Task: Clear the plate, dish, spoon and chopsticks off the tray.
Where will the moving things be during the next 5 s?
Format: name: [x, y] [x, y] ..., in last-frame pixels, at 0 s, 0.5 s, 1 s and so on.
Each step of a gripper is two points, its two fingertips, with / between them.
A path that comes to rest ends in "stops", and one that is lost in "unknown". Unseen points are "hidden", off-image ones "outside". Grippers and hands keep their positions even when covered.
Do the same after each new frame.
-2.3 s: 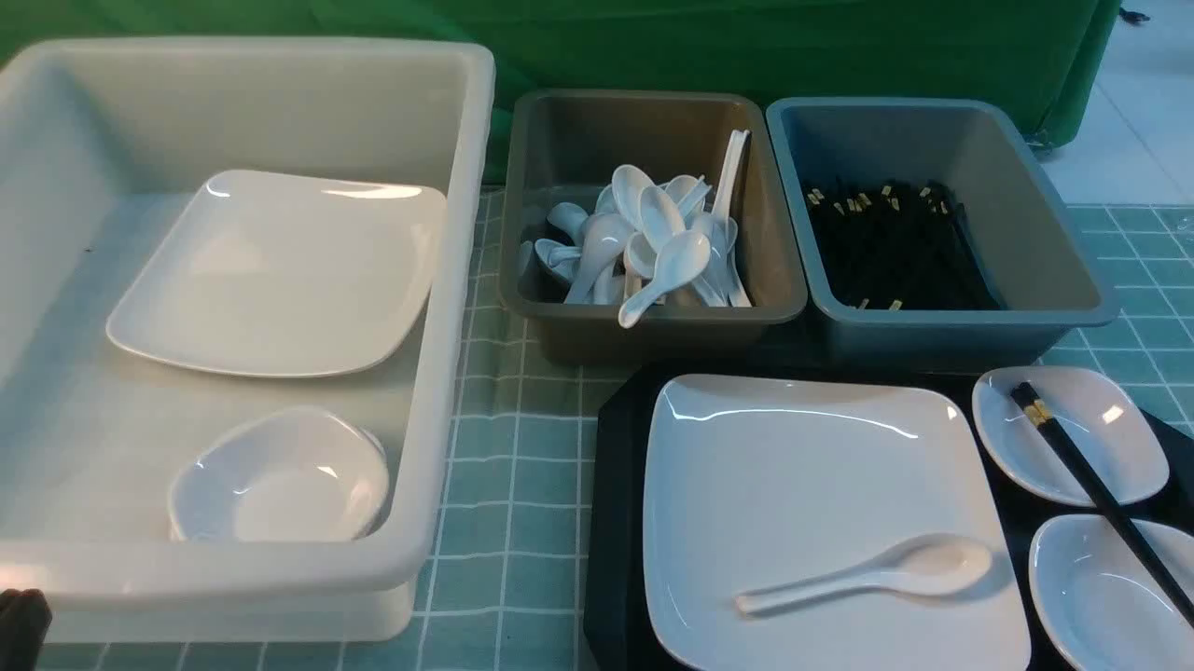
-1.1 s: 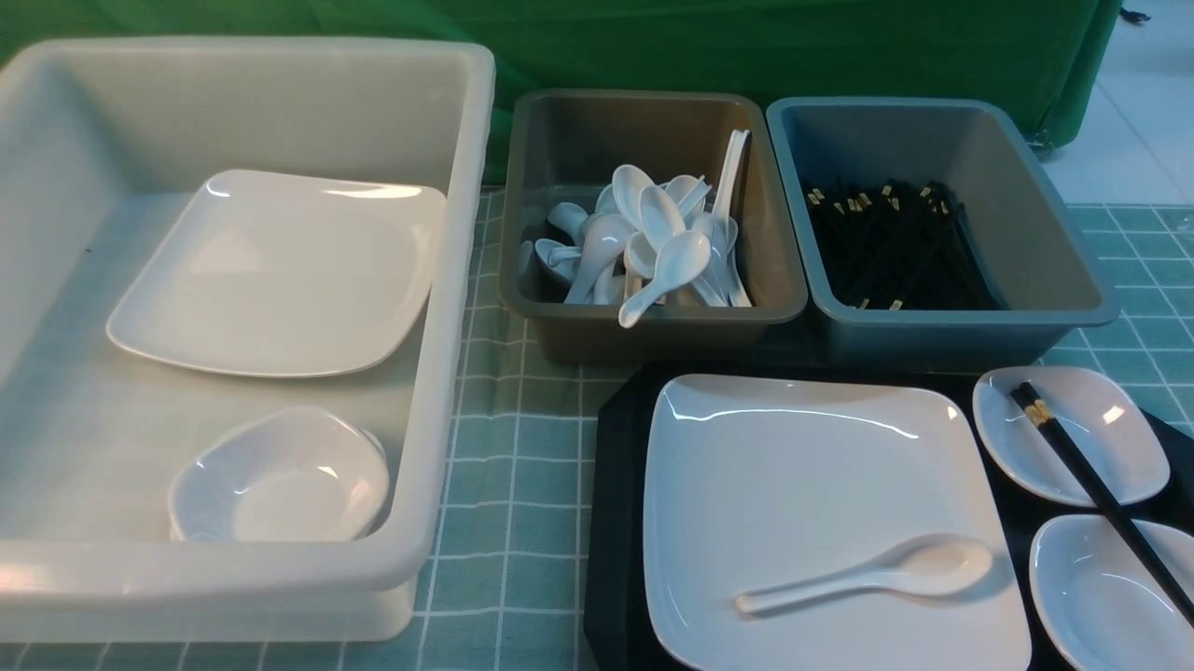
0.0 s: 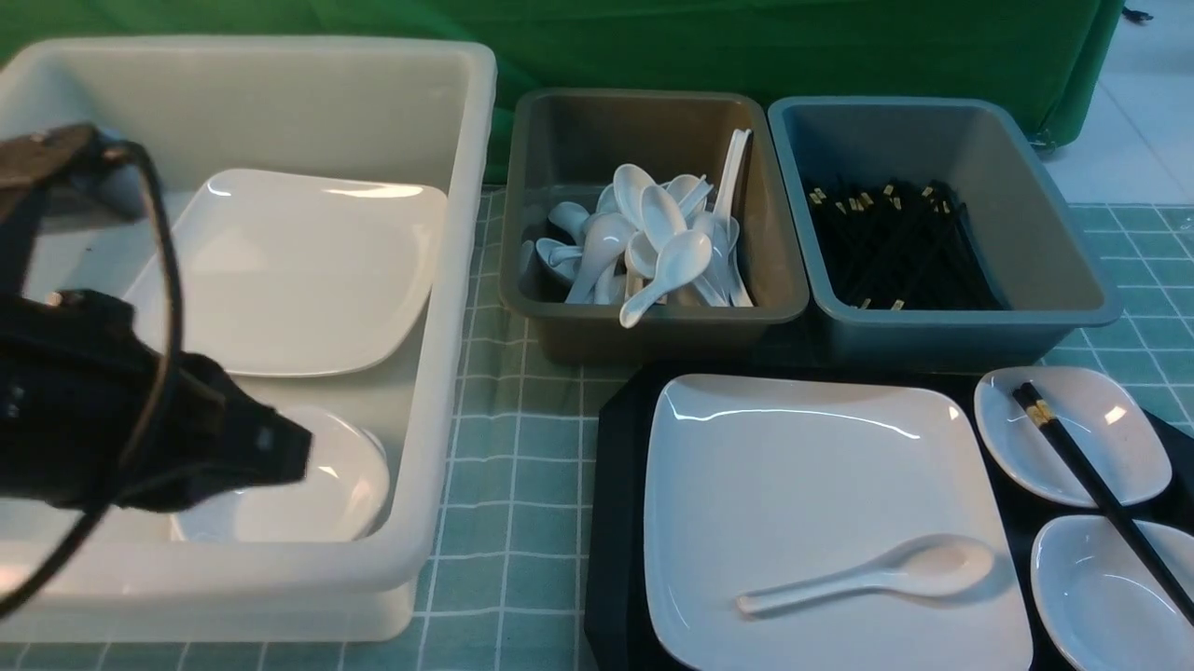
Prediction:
black chopsticks: [1114, 509] [1111, 514] [1113, 516] [1111, 481] [1015, 348] [918, 216] [903, 252] stops
white soup spoon: [877, 574] [877, 574] [877, 574] [877, 574] [877, 574] [877, 574] [877, 574] [877, 574] [845, 375] [809, 144] [771, 105]
robot's left gripper: [284, 445]/[284, 445] [476, 623]/[476, 623] [488, 587]/[488, 587] [494, 575]/[494, 575] [505, 565]/[506, 566] [505, 572]/[506, 572] [649, 477]/[650, 478] [784, 543]/[823, 589] [776, 582]/[799, 611] [773, 348]/[777, 351] [637, 193]/[651, 198]
robot's right gripper: outside [1073, 423]/[1123, 423] [1051, 454]/[1071, 455] [1083, 412]/[1105, 413] [1027, 25]/[1047, 28] [931, 109]/[979, 112] [1116, 81]/[1122, 80] outside outside outside outside

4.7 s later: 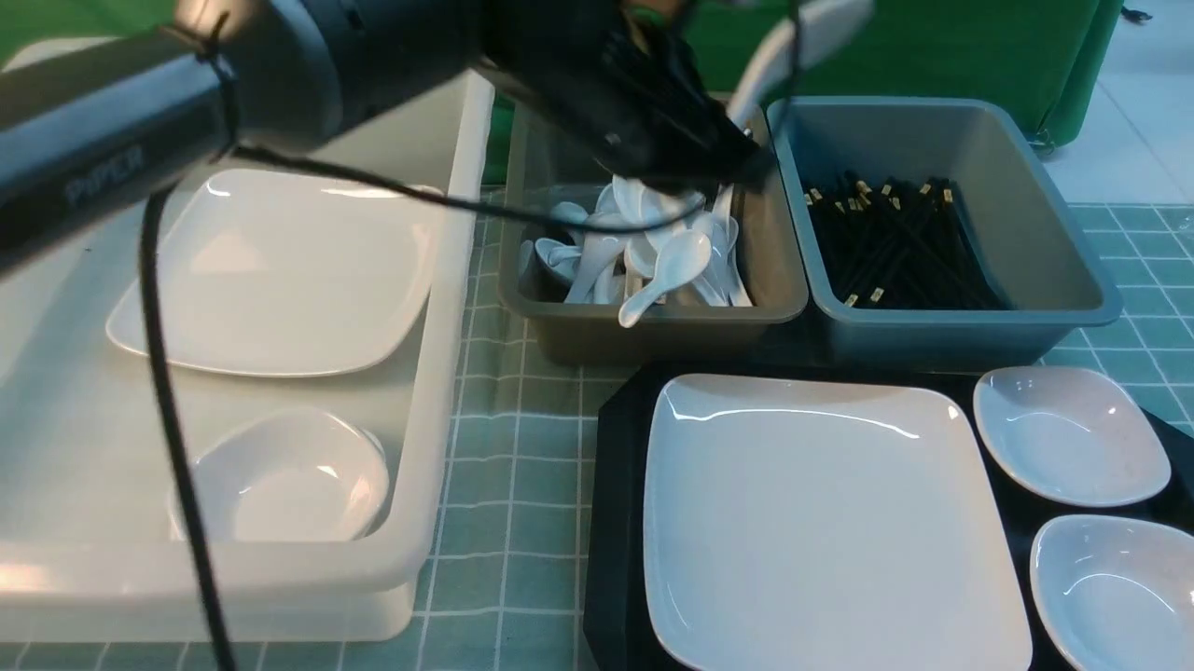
white soup spoon: [795, 52] [756, 139] [717, 227] [713, 249] [714, 250] [714, 250] [714, 250] hidden hidden [714, 250] [714, 250]
small white dish: [1127, 598] [1128, 598] [1129, 598] [1154, 583] [1160, 572] [1140, 484] [806, 246] [399, 283] [271, 379] [284, 466] [285, 468]
white square plate: [830, 527] [830, 527] [830, 527] [848, 542] stops
robot's left gripper: [706, 174]/[710, 176] [612, 207]/[654, 218] [608, 178]/[611, 178] [549, 123]/[550, 123] [494, 117]/[496, 118] [473, 126]/[474, 126] [186, 148]/[188, 148] outside outside outside outside
robot's right gripper: outside outside outside outside/[1135, 659] [1117, 628]/[1136, 618] [1150, 457]/[1159, 453] [878, 208]/[886, 202] [287, 232]/[294, 224] [270, 380]/[277, 367] [226, 460]/[252, 414] [436, 315]/[445, 297]

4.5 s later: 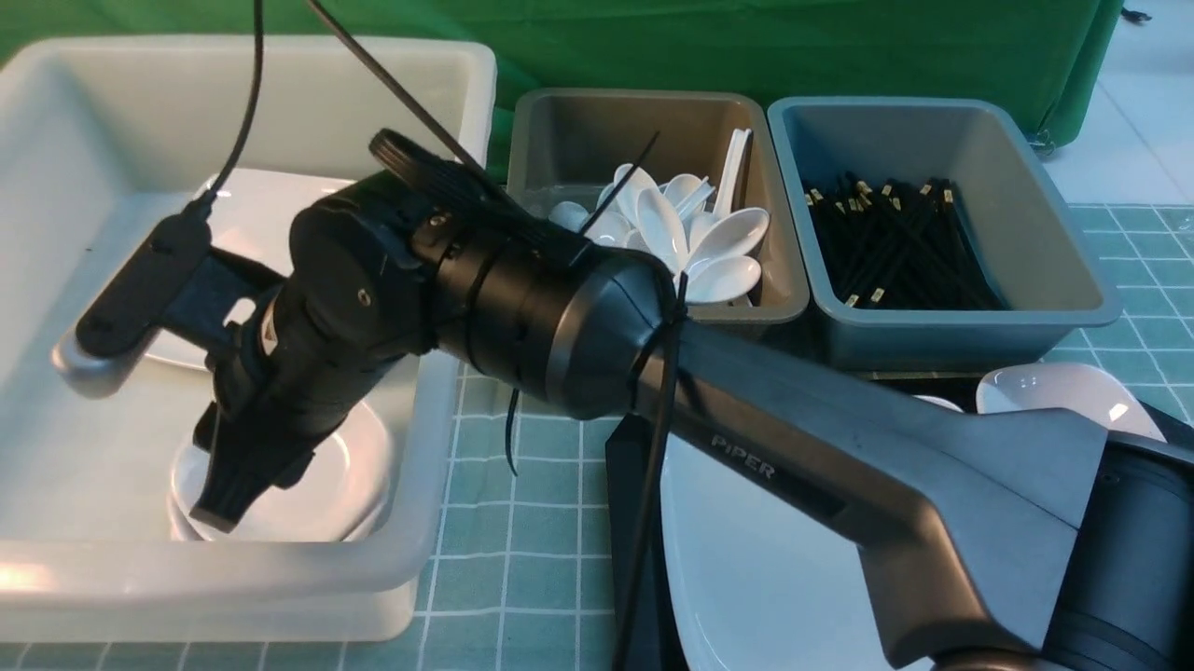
small white dish: [1075, 432] [1075, 432] [1075, 432] [1075, 432] [1073, 428] [1125, 448] [852, 278] [457, 264] [277, 416] [282, 473] [282, 473]
robot's left gripper: outside outside [311, 315]/[313, 316] [429, 383]/[430, 384] [427, 393]/[428, 394] [424, 392]/[425, 393] [224, 358]/[226, 359] [7, 352]/[10, 352] outside outside [293, 439]/[295, 439]
robot's right gripper: [226, 460]/[252, 414] [436, 315]/[445, 297] [1080, 195]/[1089, 190] [1062, 527]/[1127, 485] [1035, 508]/[1092, 468] [1060, 489]/[1077, 477] [941, 268]/[951, 262] [322, 258]/[331, 247] [227, 478]/[244, 453] [197, 444]/[275, 353] [961, 147]/[964, 145]

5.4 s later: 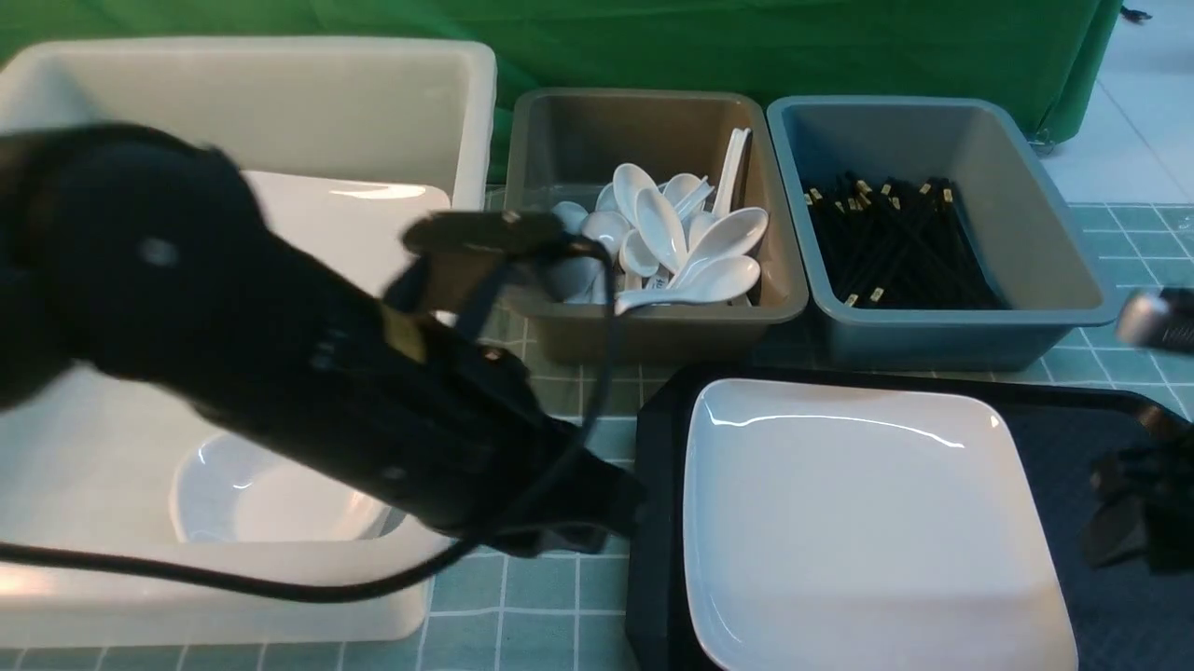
white square plate: [873, 537] [873, 537] [970, 537] [970, 539] [995, 538] [1012, 531] [971, 509] [897, 490] [877, 482] [846, 442] [783, 307]
robot's left gripper: [586, 523]/[588, 524] [629, 567]/[630, 567] [651, 559]/[653, 560] [777, 588]/[855, 622] [784, 598]/[862, 618] [828, 603]/[840, 605] [793, 482]/[797, 483] [754, 416]/[757, 417] [752, 392]/[756, 393] [751, 333]/[756, 335] [748, 195]/[753, 196]
robot's right gripper: [1092, 535]/[1151, 540] [1029, 596]/[1055, 602] [1134, 600]/[1165, 610] [1169, 561]/outside outside outside outside outside stops

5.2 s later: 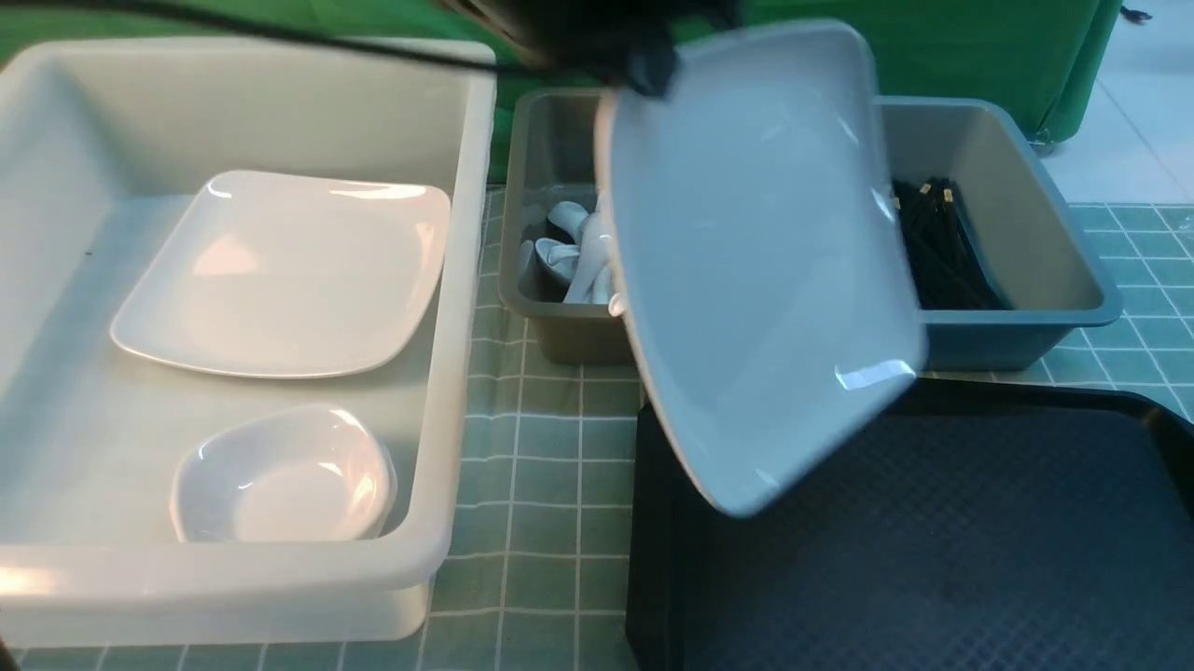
white square plate: [757, 254] [419, 108] [197, 68] [197, 112] [245, 171] [285, 225] [295, 259] stops
robot's left gripper: [652, 71]/[657, 71] outside outside [60, 44]/[65, 42] [91, 108]/[94, 106] [124, 217]/[129, 215] [145, 295]/[193, 271] [59, 92]/[96, 78] outside outside outside

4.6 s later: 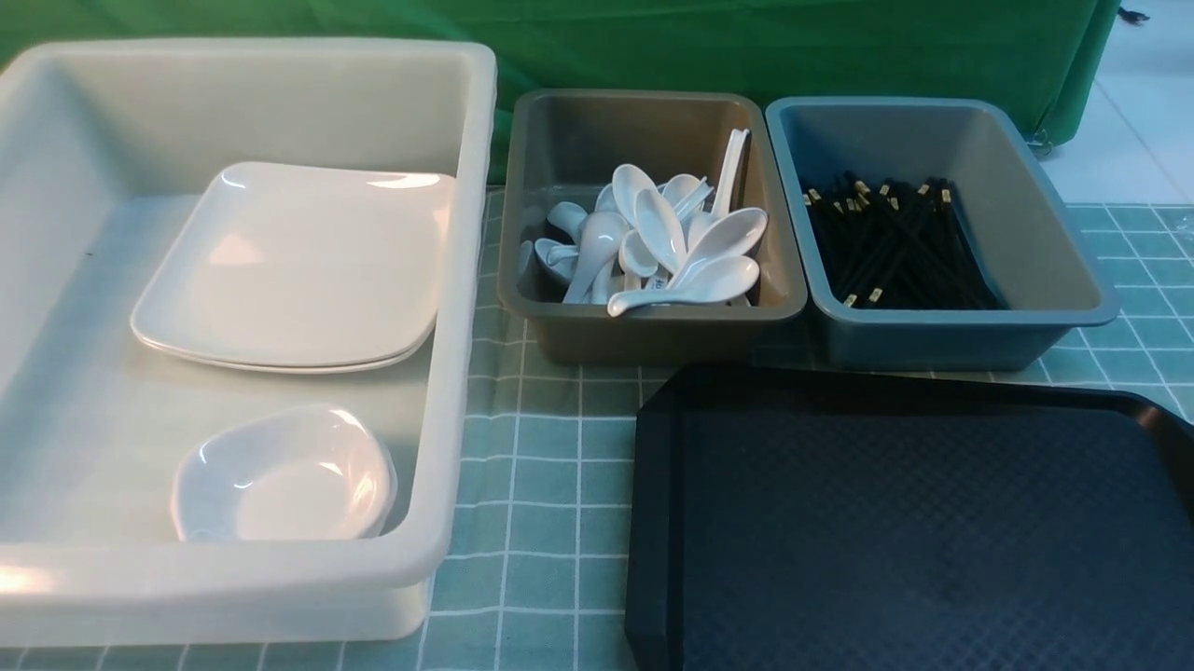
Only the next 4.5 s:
robot's left gripper: outside outside outside [15, 594]/[18, 594] [20, 607]/[23, 607] stops

